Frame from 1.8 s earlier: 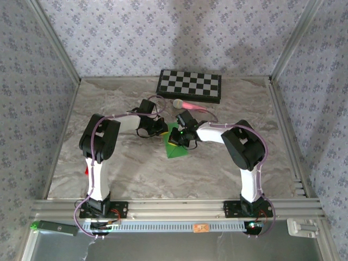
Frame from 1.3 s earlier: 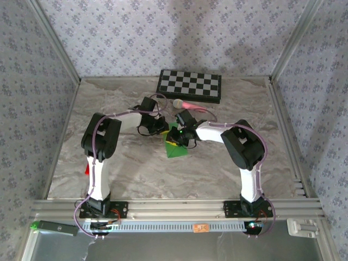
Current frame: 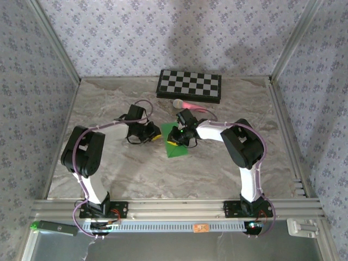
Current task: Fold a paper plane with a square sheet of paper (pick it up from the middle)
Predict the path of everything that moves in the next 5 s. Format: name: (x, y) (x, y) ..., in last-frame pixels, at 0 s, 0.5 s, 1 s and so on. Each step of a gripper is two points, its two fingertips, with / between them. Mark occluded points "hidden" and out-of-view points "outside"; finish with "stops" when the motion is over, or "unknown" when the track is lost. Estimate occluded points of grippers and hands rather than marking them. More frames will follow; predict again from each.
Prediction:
robot's left gripper: (159, 136)/(161, 135) (166, 141)/(167, 141) (166, 142)/(166, 142) (165, 142)/(165, 142) (165, 142)/(165, 142) (166, 138)/(167, 138) (167, 146)/(168, 146) (169, 149)/(170, 149) (169, 153)/(169, 153) (166, 158)/(167, 157) (167, 148)/(167, 148)

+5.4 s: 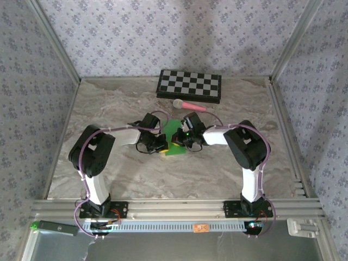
robot's left gripper: (167, 150)/(167, 150) (167, 150)/(167, 150) (167, 150)/(167, 150) (167, 150)/(167, 150) (167, 150)/(167, 150) (170, 143)/(170, 143) (170, 147)/(171, 147) (164, 157)/(164, 157) (163, 137)/(166, 136) (168, 136)/(169, 135) (165, 137)/(165, 137)
robot's right gripper: (172, 141)/(172, 141) (173, 143)/(173, 143) (174, 142)/(174, 142) (189, 129)/(189, 129) (176, 139)/(176, 139) (176, 139)/(176, 139) (176, 139)/(176, 139) (176, 139)/(176, 139) (175, 130)/(179, 132) (181, 135)/(185, 138) (178, 138)/(182, 141)

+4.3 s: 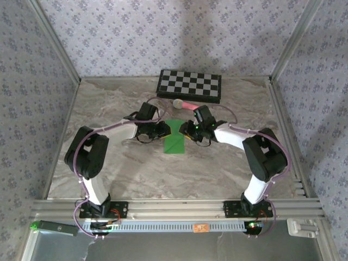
green paper sheet: (174, 136) (174, 136) (173, 136) (173, 135) (173, 135) (174, 135) (174, 135) (174, 135) (169, 122) (167, 116) (166, 113)
robot's left gripper: (168, 134)/(170, 133) (166, 137)/(166, 137) (165, 136)/(165, 136) (165, 136)/(165, 136) (165, 136)/(165, 136) (165, 136)/(165, 136) (165, 136)/(165, 136) (160, 133)/(163, 131) (148, 130)/(157, 119) (161, 126)/(166, 115) (163, 121)/(165, 115)
robot's right gripper: (181, 131)/(185, 135) (179, 137)/(183, 140) (176, 137)/(180, 140) (174, 137)/(177, 140) (176, 137)/(178, 139) (177, 136)/(179, 138) (175, 135)/(177, 137) (176, 136)/(177, 136) (174, 120)/(174, 120) (168, 112)/(168, 112) (170, 111)/(170, 111)

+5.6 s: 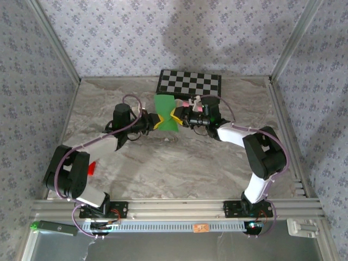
green paper sheet: (166, 113) (152, 124) (149, 131) (154, 132) (157, 132) (157, 132) (159, 134) (169, 139) (173, 140) stops
robot's left gripper: (163, 120)/(163, 119) (153, 123)/(153, 123) (147, 129)/(147, 129) (158, 139)/(165, 139) (141, 125)/(151, 118) (120, 137)/(132, 125) (123, 138)/(134, 125) (138, 143)/(150, 132) (152, 148)/(161, 139) (159, 151)/(164, 146) (163, 151)/(166, 149)
robot's right gripper: (172, 113)/(173, 117) (193, 111)/(201, 118) (207, 118)/(216, 124) (210, 121)/(219, 128) (183, 124)/(192, 128) (152, 130)/(161, 132) (155, 137)/(163, 138) (170, 143)/(178, 142) (172, 139)/(178, 141) stops

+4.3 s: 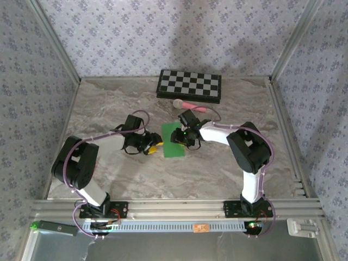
robot's left gripper: (157, 149)/(163, 143) (161, 152)/(165, 149) (163, 151)/(167, 148) (165, 149)/(168, 146) (165, 143)/(168, 142) (167, 143)/(167, 143) (167, 142)/(167, 142) (167, 142)/(167, 142) (167, 142)/(167, 142) (167, 142)/(167, 142) (154, 137)/(157, 134)
robot's right gripper: (173, 141)/(180, 143) (174, 141)/(180, 143) (174, 141)/(180, 143) (174, 141)/(180, 143) (174, 141)/(180, 143) (174, 140)/(181, 142) (171, 141)/(182, 136) (170, 159)/(177, 147) (171, 151)/(176, 143) (171, 150)/(173, 147) (171, 153)/(171, 153)

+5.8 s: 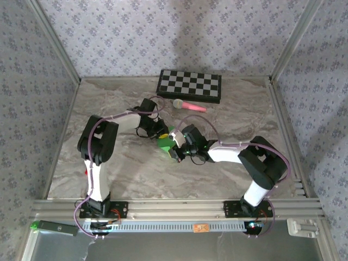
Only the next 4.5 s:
robot's left gripper: (167, 136)/(168, 135) (168, 138)/(168, 138) (168, 138)/(168, 138) (168, 138)/(168, 138) (161, 133)/(163, 132) (163, 134)/(163, 134) (163, 134)/(163, 134) (162, 133)/(163, 133) (162, 139)/(163, 138) (166, 144)/(167, 144)

